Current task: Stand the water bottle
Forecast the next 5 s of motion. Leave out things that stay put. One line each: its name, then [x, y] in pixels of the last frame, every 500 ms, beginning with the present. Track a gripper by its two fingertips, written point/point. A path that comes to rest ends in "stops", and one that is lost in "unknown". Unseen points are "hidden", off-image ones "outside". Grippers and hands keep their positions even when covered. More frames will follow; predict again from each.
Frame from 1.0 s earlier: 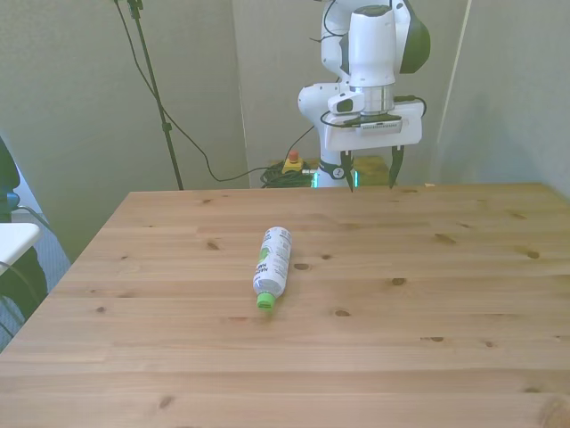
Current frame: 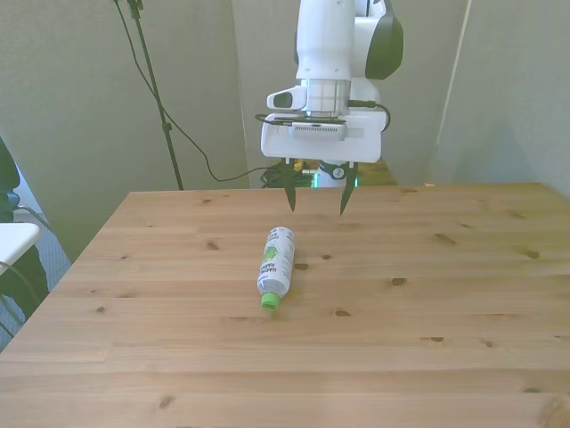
white bottle with green cap: [276, 265] [274, 265] [274, 265] [274, 265] [274, 265] [281, 265] [290, 266] [283, 276] [255, 299] [241, 301] [232, 311]
gripper: [295, 204]/[338, 208] [253, 238]/[296, 246] [244, 285]/[286, 296] [249, 294]/[290, 305] [255, 292]/[293, 302] [262, 296]/[285, 302] [275, 295]/[286, 298] [244, 298]/[255, 303] [209, 294]/[219, 301] [202, 277]/[210, 285] [205, 276]/[213, 285]

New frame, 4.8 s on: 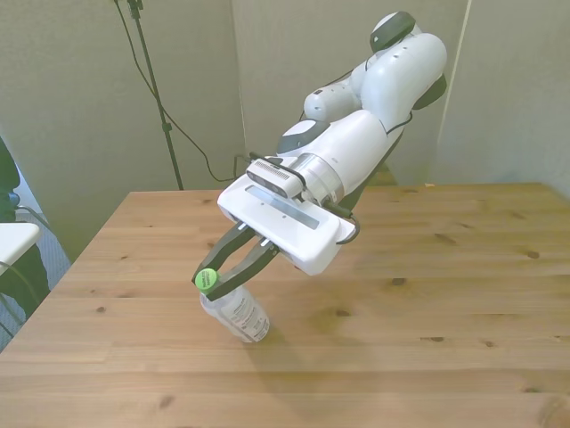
white bottle with green cap: [234, 309] [229, 313] [222, 320] [220, 325] [217, 327] [216, 326] [214, 323] [213, 319] stops
gripper: [205, 270]/[214, 279] [203, 275]/[212, 284] [207, 275]/[216, 284] [207, 280]/[216, 289] [204, 285]/[212, 295] [202, 284]/[210, 294] [202, 283]/[220, 303] [197, 268]/[227, 302] [219, 235]/[260, 265] [243, 241]/[288, 267] [266, 233]/[314, 252]

